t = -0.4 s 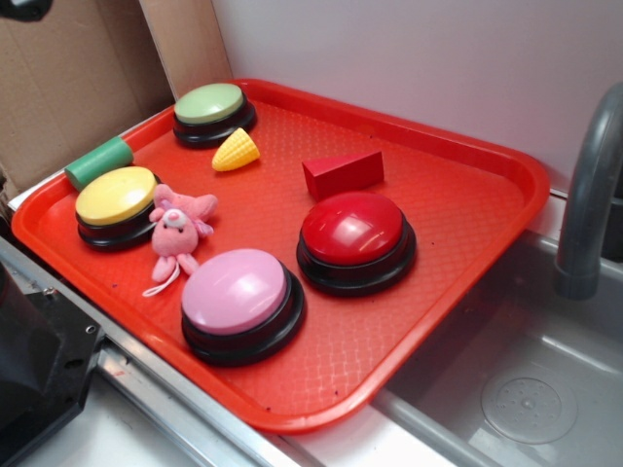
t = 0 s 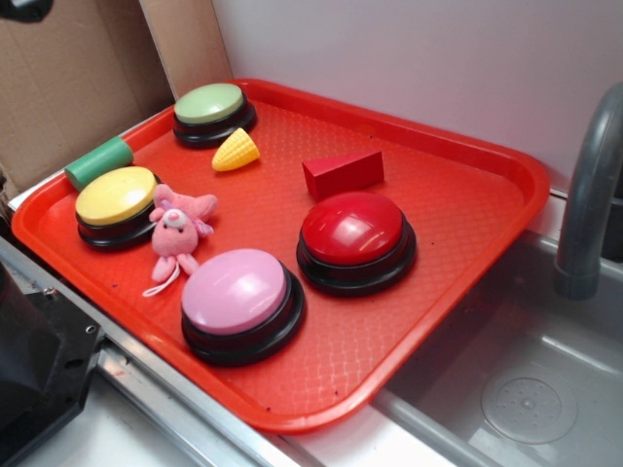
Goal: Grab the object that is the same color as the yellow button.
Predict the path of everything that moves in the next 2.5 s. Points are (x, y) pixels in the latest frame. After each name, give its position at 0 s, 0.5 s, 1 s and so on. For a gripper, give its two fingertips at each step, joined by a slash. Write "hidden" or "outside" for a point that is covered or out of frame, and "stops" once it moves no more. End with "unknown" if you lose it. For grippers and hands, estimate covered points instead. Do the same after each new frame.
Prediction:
robot's right gripper: outside/(37, 28) (77, 42)/(124, 61) (165, 94)/(220, 114) (222, 133)/(272, 147) (228, 132)/(276, 147) (230, 150)/(274, 167)

